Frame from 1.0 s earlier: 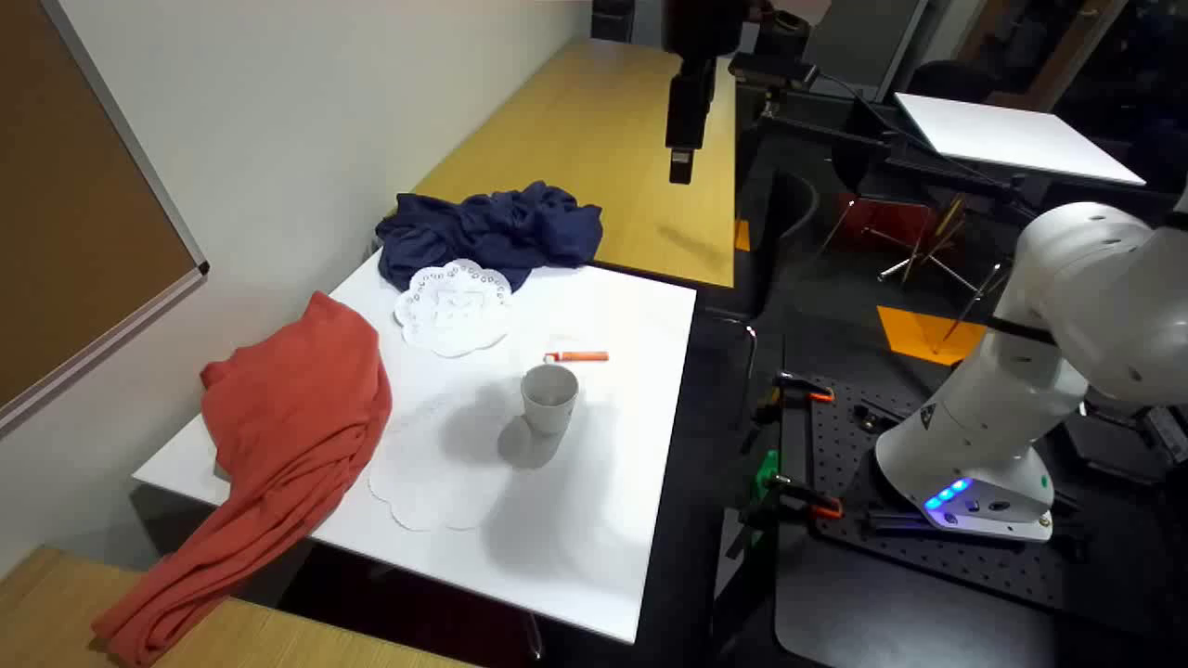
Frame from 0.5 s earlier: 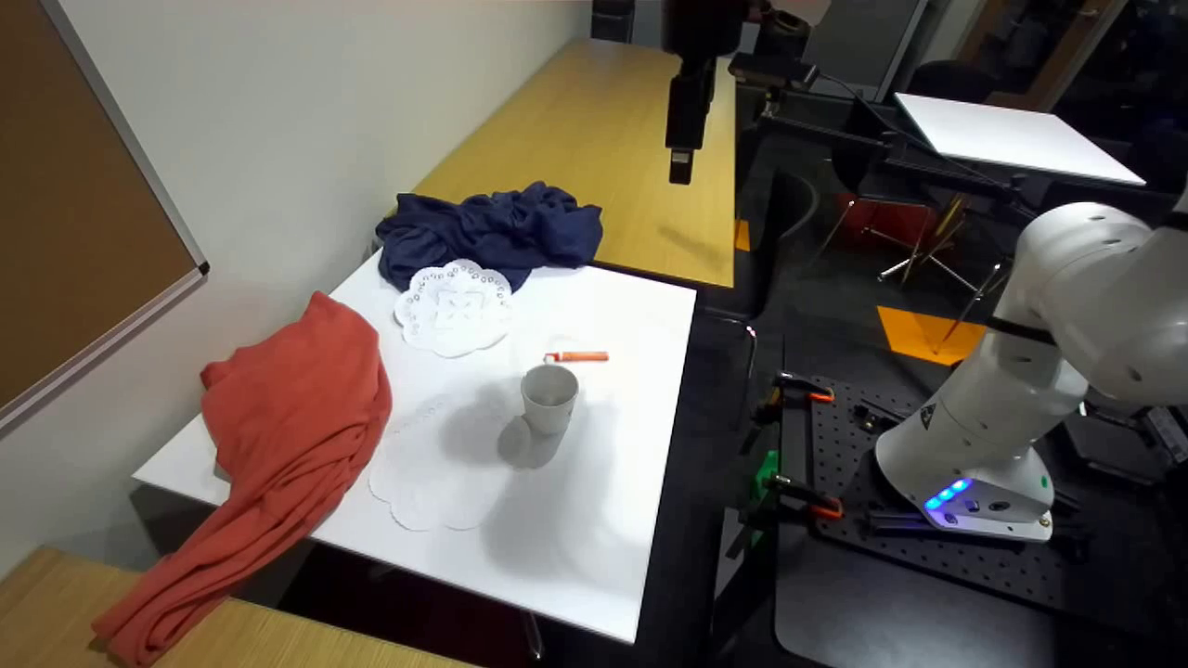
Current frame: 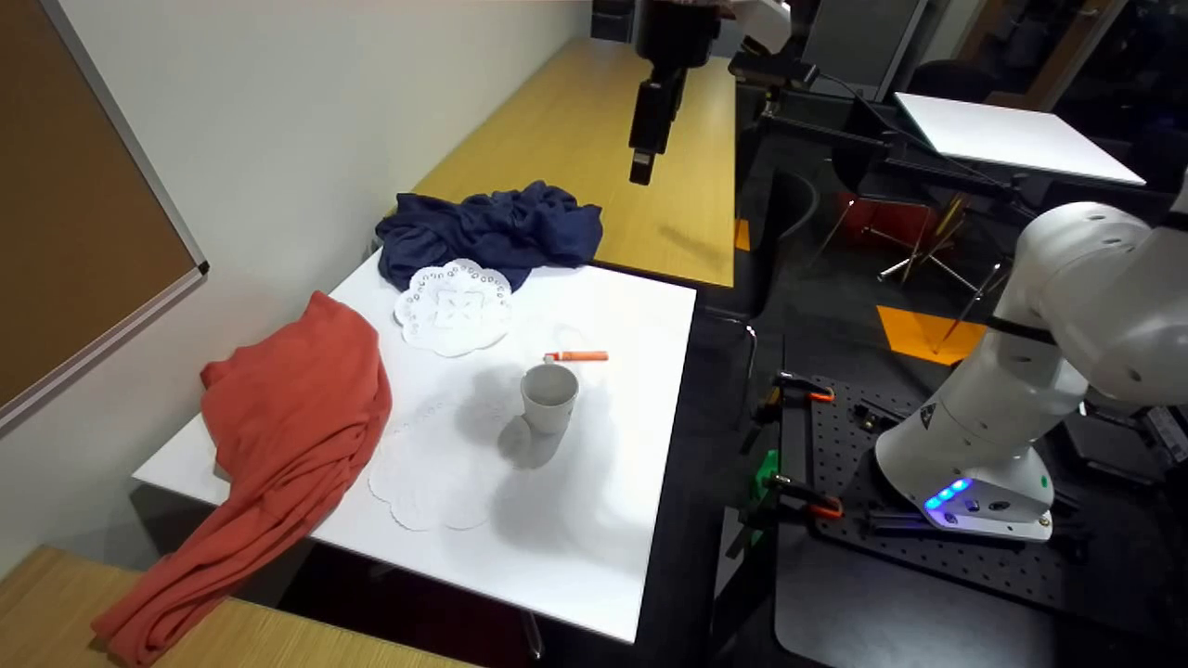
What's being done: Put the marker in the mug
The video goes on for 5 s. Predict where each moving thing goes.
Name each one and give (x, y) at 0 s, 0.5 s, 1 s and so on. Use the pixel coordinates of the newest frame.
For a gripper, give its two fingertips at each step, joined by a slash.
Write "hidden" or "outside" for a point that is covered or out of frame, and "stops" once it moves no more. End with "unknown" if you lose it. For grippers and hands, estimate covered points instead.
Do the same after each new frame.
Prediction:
gripper: (651, 152)/(637, 181) (616, 186)/(601, 213) (604, 227)/(589, 255) (609, 269)/(594, 298) (606, 272)/(592, 302) (595, 287)/(584, 317) (589, 308)/(580, 339) (577, 322)/(569, 354) (572, 329)/(565, 361) (569, 340)/(564, 361) (562, 348)/(561, 354)

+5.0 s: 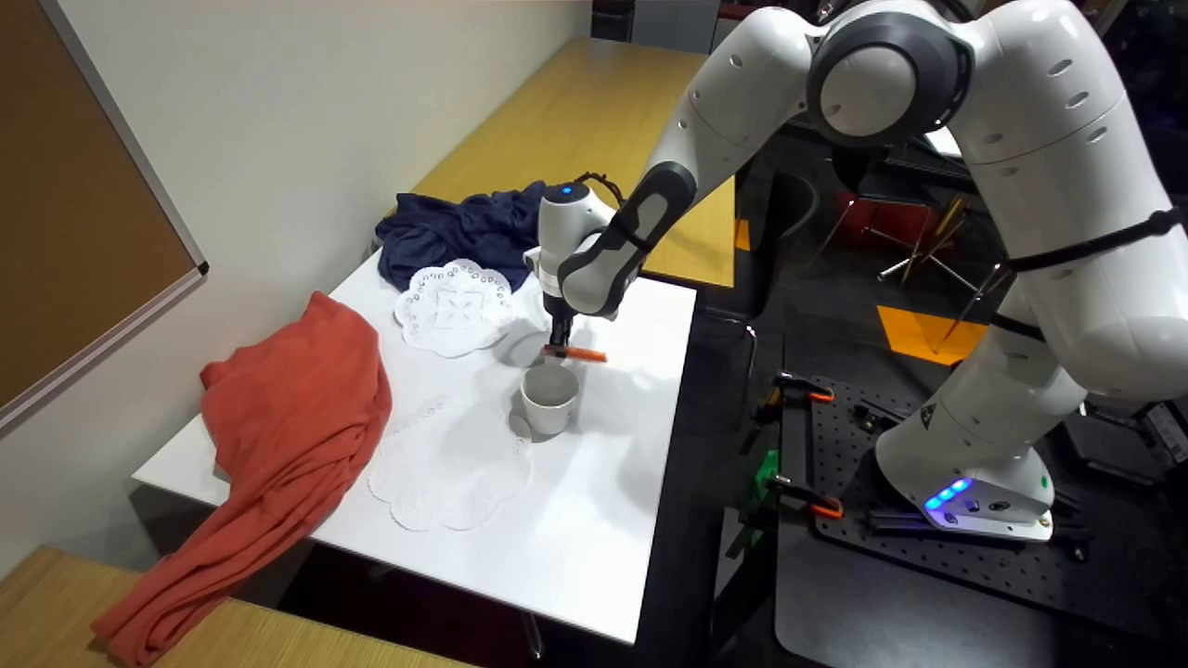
orange marker: (575, 353) (566, 326) (558, 317) (550, 320) (542, 326) (534, 331) (533, 335) (528, 349) (532, 364) (536, 377) (540, 389)
gripper: (562, 348)/(561, 354) (552, 323)/(550, 329) (541, 311)/(541, 317) (545, 315)/(547, 320) (531, 323)/(533, 328) (516, 327)/(521, 331) (517, 331)/(525, 334) (514, 345)/(522, 349) (518, 361)/(526, 365) (525, 373)/(533, 376) (514, 367)/(543, 380)

